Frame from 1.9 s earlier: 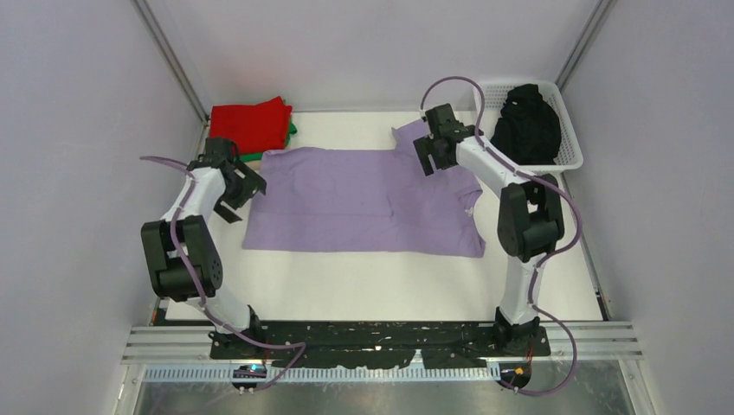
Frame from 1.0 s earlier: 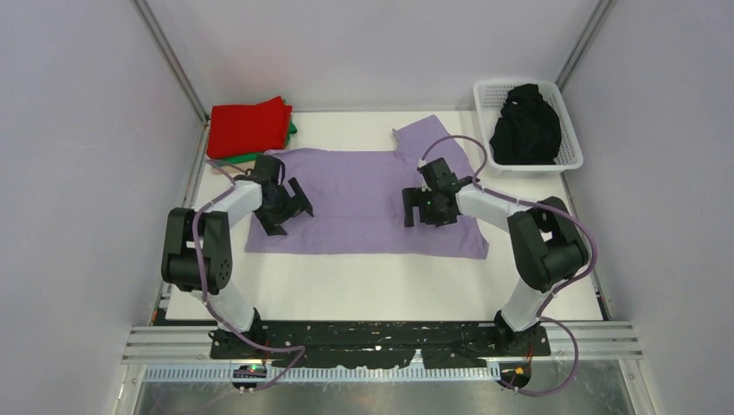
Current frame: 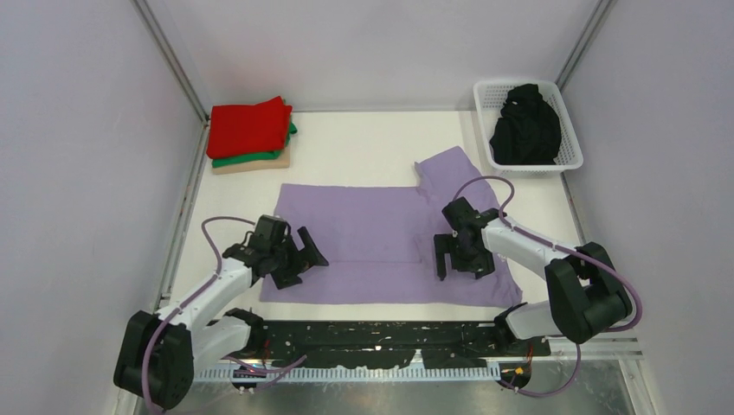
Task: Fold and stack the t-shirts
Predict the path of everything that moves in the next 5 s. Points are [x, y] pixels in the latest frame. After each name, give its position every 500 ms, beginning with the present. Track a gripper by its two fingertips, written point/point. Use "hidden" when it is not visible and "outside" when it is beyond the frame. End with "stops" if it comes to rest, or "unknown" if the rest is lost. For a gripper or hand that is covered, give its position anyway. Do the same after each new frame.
purple t-shirt: [397, 241] [398, 245] [398, 247] [398, 248] [398, 248] [398, 248] [398, 248] [398, 248] [399, 248] [406, 248] [414, 250]
robot's left gripper: [300, 281]/[326, 264] [300, 293]/[326, 275] [293, 267]/[321, 251] [273, 225]/[301, 207] [272, 199]/[295, 180] [283, 193]/[303, 175] [294, 194]/[309, 182] [284, 194]/[301, 183] [288, 201]/[307, 185] stops
robot's right gripper: [443, 278]/[476, 277] [446, 282]/[480, 282] [449, 286]/[483, 288] [449, 286]/[483, 290] [440, 238]/[473, 242] [443, 231]/[476, 236] [450, 229]/[483, 235] [450, 228]/[482, 234] [448, 242]/[478, 251] [462, 235]/[489, 251] [472, 242]/[500, 259]

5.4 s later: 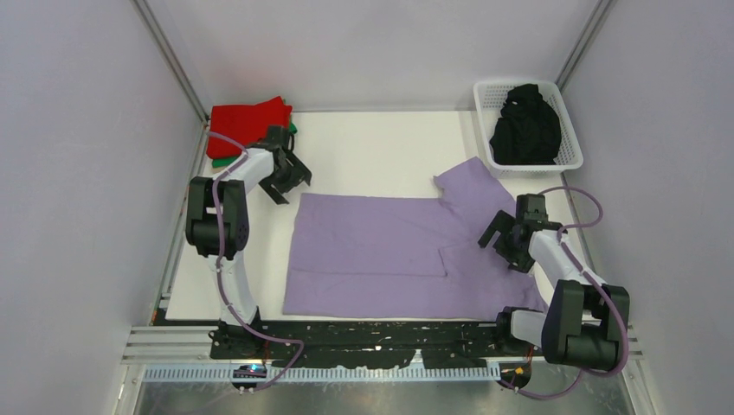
purple t-shirt: [420, 252] [420, 252] [420, 252] [418, 252] [412, 250] [408, 248] [408, 248] [408, 248] [408, 249] [406, 255] [406, 266]
robot's left gripper: [288, 201]/[307, 184] [304, 200]/[322, 187] [310, 200]/[313, 197] [310, 194]/[310, 194] [301, 192]/[302, 192] [299, 189]/[299, 189] [299, 189]/[300, 189] [300, 189]/[301, 189] [301, 192]/[301, 192] [301, 205]/[301, 205] [294, 226]/[295, 226]
robot's right gripper: [482, 247]/[509, 266] [481, 248]/[509, 266] [480, 249]/[508, 267] [469, 225]/[500, 236] [437, 148]/[467, 151] [435, 161]/[463, 163] [444, 162]/[469, 167] [455, 164]/[458, 165] [454, 173]/[455, 174] [462, 189]/[464, 189] [479, 214]/[481, 214]

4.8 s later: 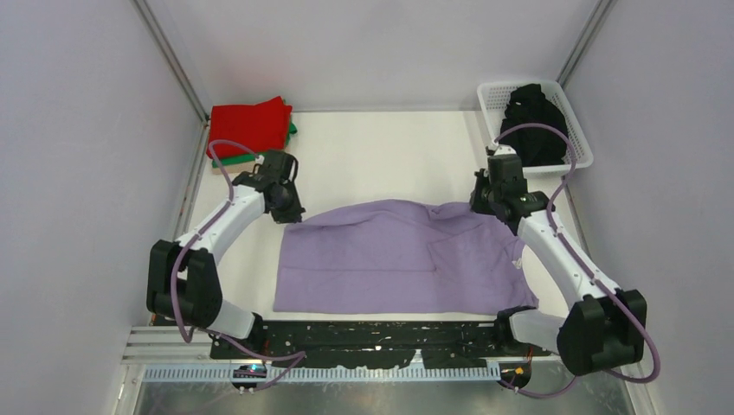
purple t-shirt: [405, 261] [406, 270] [406, 272] [407, 273] [407, 273] [401, 263] [384, 237] [383, 228] [384, 222] stops
robot's left gripper: [298, 219]/[298, 219] [291, 234]/[292, 234] [292, 251]/[292, 251] [267, 271]/[299, 258] [301, 257]/[330, 246] [305, 257]/[332, 245] [297, 275]/[322, 259] [335, 285]/[363, 275] [357, 297]/[386, 296] [313, 297]/[345, 298] [318, 299]/[339, 302]
robot's right gripper: [472, 202]/[474, 202] [487, 228]/[488, 228] [493, 248]/[495, 249] [477, 281]/[513, 286] [451, 256]/[481, 265] [447, 241]/[472, 257] [407, 164]/[430, 178] [366, 133]/[385, 149] [363, 121]/[381, 137] [385, 134]/[414, 138] [403, 258]/[433, 255]

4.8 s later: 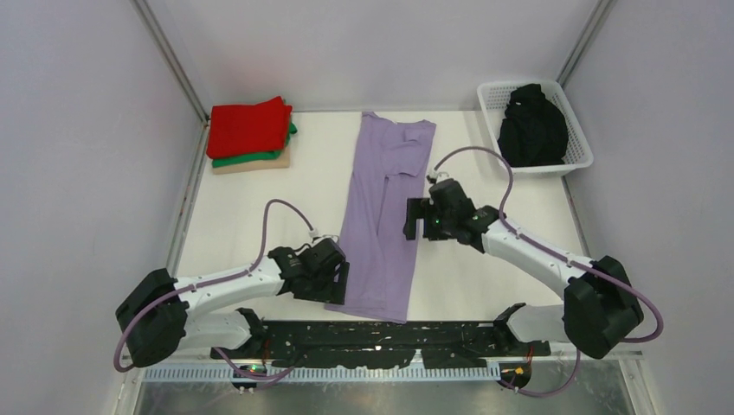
purple t-shirt: [384, 220] [384, 220] [383, 220] [384, 220] [386, 206] [387, 194] [387, 185] stops
robot's left gripper: [315, 297]/[343, 301] [332, 302]/[332, 302] [332, 305]/[333, 305] [337, 307]/[337, 307] [348, 272]/[349, 272] [354, 221]/[355, 221] [358, 187]/[359, 187] [361, 177]/[361, 177] [356, 176]/[364, 174] [331, 180]/[357, 170] [329, 235]/[352, 226]
robot's right gripper: [404, 232]/[434, 231] [399, 293]/[423, 282] [395, 325]/[410, 313] [402, 320]/[403, 319] [403, 287]/[405, 287] [408, 238]/[410, 238] [411, 207]/[413, 207] [416, 196]/[417, 196] [415, 192]/[420, 193] [415, 169]/[442, 175] [405, 238]/[431, 241]

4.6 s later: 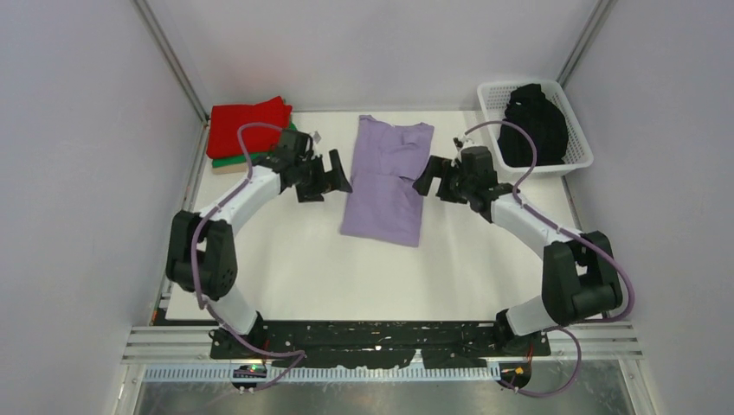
purple t-shirt: [388, 181] [388, 181] [387, 182] [385, 189] [381, 214] [380, 213] [380, 210] stops
robot's left gripper: [325, 199]/[352, 190] [336, 237]/[354, 229] [347, 233]/[348, 233] [343, 243]/[344, 243] [333, 263]/[333, 263] [334, 215]/[334, 215] [344, 175]/[344, 175] [352, 166]/[352, 166] [332, 161]/[360, 155] [334, 188]/[360, 184] [343, 191]/[368, 184]
robot's right gripper: [413, 188]/[440, 193] [404, 241]/[430, 246] [407, 242]/[419, 245] [410, 251]/[412, 252] [413, 268]/[414, 268] [420, 231]/[421, 231] [423, 202]/[423, 202] [424, 190]/[425, 190] [420, 173]/[437, 186] [427, 193]/[447, 204] [432, 194]/[453, 202]

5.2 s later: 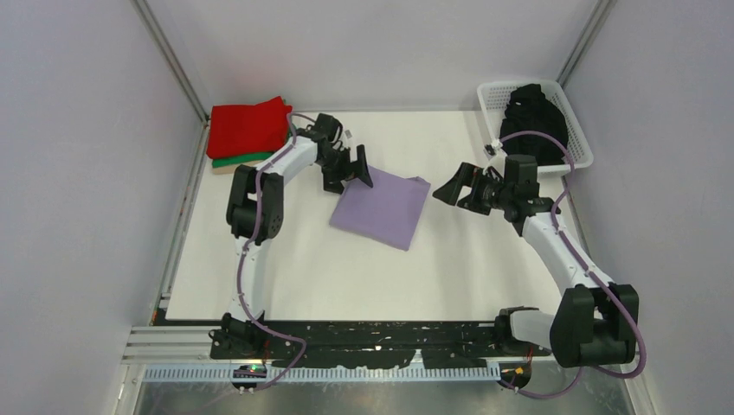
purple t-shirt: [381, 206] [388, 210] [388, 209] [347, 178] [303, 143] [285, 123] [272, 108] [256, 105] [251, 116] stops
robot's left gripper: [348, 194]/[373, 185] [359, 202]/[377, 196] [367, 201]/[368, 201] [334, 162]/[336, 162] [289, 126]/[290, 126] [275, 106]/[277, 106] [260, 88]/[262, 88] [235, 91]/[237, 91] [221, 94]/[231, 92] [223, 100]/[250, 89] [273, 110]/[293, 96]
robot's right gripper: [435, 196]/[457, 202] [442, 197]/[464, 203] [443, 196]/[465, 200] [455, 194]/[482, 199] [469, 190]/[499, 198] [472, 190]/[502, 199] [473, 190]/[504, 199] [475, 195]/[506, 204] [475, 199]/[506, 209] [475, 198]/[506, 208] [470, 198]/[500, 208]

